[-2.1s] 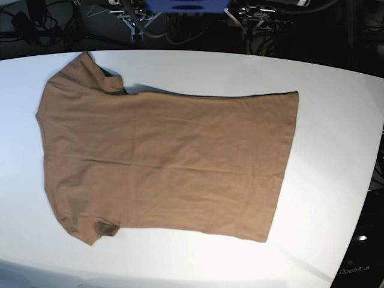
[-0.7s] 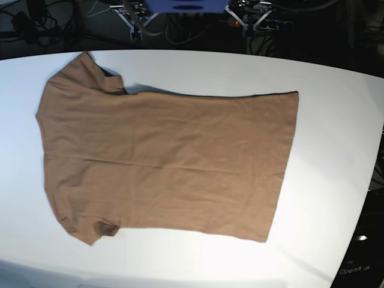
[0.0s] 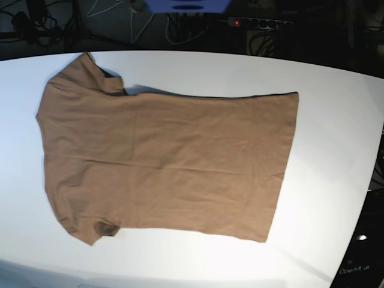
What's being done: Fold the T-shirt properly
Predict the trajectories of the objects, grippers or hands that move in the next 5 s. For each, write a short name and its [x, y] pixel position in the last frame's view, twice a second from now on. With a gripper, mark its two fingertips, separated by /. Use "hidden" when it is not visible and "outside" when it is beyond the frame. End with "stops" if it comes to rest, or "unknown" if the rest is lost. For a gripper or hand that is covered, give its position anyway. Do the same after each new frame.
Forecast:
robot's left gripper: [250, 2]/[249, 2] outside outside [277, 7]/[277, 7] [291, 60]/[291, 60] [295, 79]/[294, 79] [297, 81]/[297, 81] [297, 80]/[296, 80] [303, 80]/[302, 80] stops
robot's right gripper: outside outside outside [79, 17]/[79, 17] [79, 59]/[72, 60] [80, 64]/[70, 66] [64, 75]/[46, 76] [50, 95]/[43, 94] [45, 84]/[41, 81] [53, 72]/[49, 68] [57, 68]/[52, 64]

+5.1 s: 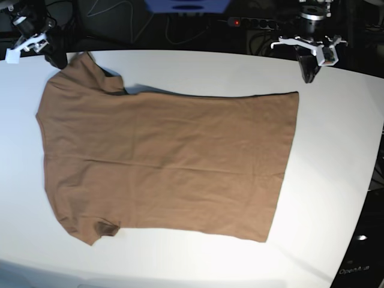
robot's left gripper: [303, 80]/[302, 80] [303, 80]/[302, 80] [303, 80]/[302, 80] [309, 79]/[308, 79] [301, 90]/[300, 90] [306, 98]/[300, 98] [308, 100]/[289, 97] [310, 95]/[292, 94] [307, 97]/[290, 97] [294, 99]/[277, 97] [284, 96]/[282, 96]
robot's right gripper: [62, 68]/[57, 64] [72, 70]/[67, 67] [71, 69]/[71, 69] [72, 70]/[72, 70] stops

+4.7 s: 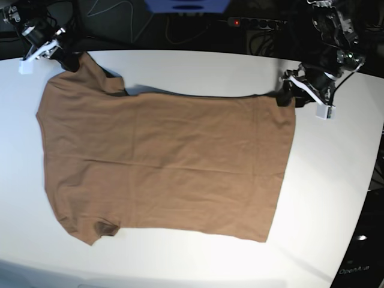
brown T-shirt: [158, 158] [158, 158] [158, 159] [159, 160] [160, 163] [161, 166] [162, 170] [162, 178] [161, 179] stops
robot's left gripper: [290, 99]/[277, 97] [284, 96]/[283, 96] [283, 97]/[281, 97] [286, 101]/[285, 101] [287, 117]/[286, 117] [290, 136]/[288, 136] [293, 136]/[292, 136] [296, 160]/[294, 160] [285, 170]/[284, 170] [283, 183]/[281, 183] [281, 191]/[279, 191]
robot's right gripper: [75, 71]/[74, 70] [75, 71]/[74, 71] [69, 83]/[69, 83] [70, 96]/[69, 96] [64, 120]/[63, 120] [64, 140]/[64, 140] [66, 147]/[65, 147] [74, 160]/[73, 160] [73, 176]/[73, 177] [69, 181]/[69, 181] [73, 187]/[72, 187]

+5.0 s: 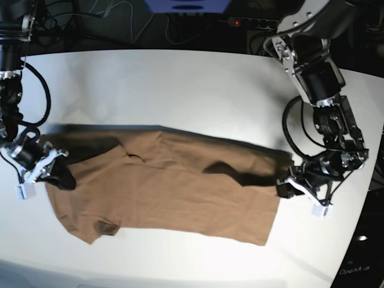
robot's left gripper: [281, 191]/[279, 191] [278, 195]/[277, 195] [281, 200]/[280, 200] [287, 199]/[286, 199] [285, 193]/[283, 193] [283, 192]/[282, 192] [289, 190]/[280, 190] [292, 182]/[273, 183] [261, 188]/[260, 188] [260, 175]/[259, 175] [262, 168]/[260, 168]
robot's right gripper: [73, 187]/[72, 187] [68, 195]/[68, 195] [66, 199]/[65, 199] [63, 197]/[63, 197] [70, 188]/[69, 188] [80, 171]/[79, 171] [80, 170]/[78, 170] [76, 160]/[74, 161] [72, 159]/[71, 160] [71, 150]/[70, 150] [67, 142]/[67, 142]

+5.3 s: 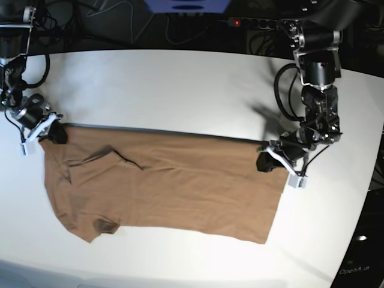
brown T-shirt: [160, 181] [160, 173] [156, 159] [151, 146] [148, 135] [148, 131] [149, 129] [149, 130] [150, 130] [154, 129] [158, 128]
robot's left gripper: [261, 162]/[260, 161] [259, 143]/[259, 143] [258, 119]/[257, 119] [257, 112]/[256, 112] [254, 103]/[254, 102] [252, 91]/[251, 90] [254, 93]/[254, 92] [260, 99]/[259, 98] [261, 98]/[260, 98] [267, 99]/[266, 99] [269, 105]/[268, 104]
robot's right gripper: [62, 139]/[62, 139] [59, 132]/[59, 132] [56, 118]/[55, 118] [43, 100]/[42, 100] [46, 83]/[45, 83] [46, 83]/[46, 83] [46, 85]/[46, 85] [46, 86]/[46, 86] [45, 86]/[44, 86] [35, 94]/[35, 95] [36, 99]/[36, 99]

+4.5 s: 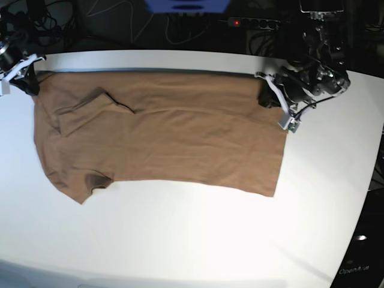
brown T-shirt: [154, 129] [158, 128] [162, 128] stops
robot's left gripper: [265, 99]/[264, 99] [270, 104]/[269, 104] [264, 138]/[263, 138] [290, 167]/[289, 167] [301, 180]/[285, 176] [301, 179]/[286, 175] [301, 175]/[285, 171] [300, 172]/[284, 168] [299, 172]/[283, 168] [298, 173]/[282, 169] [293, 173]/[277, 169]
robot's right gripper: [35, 94]/[35, 94] [36, 98]/[36, 98] [29, 134]/[28, 134] [36, 189]/[28, 191] [59, 196]/[48, 197] [73, 188]/[62, 190] [72, 193]/[61, 195] [73, 188]/[63, 190] [68, 187]/[67, 187] [67, 186]/[66, 186] [68, 180]/[67, 181]

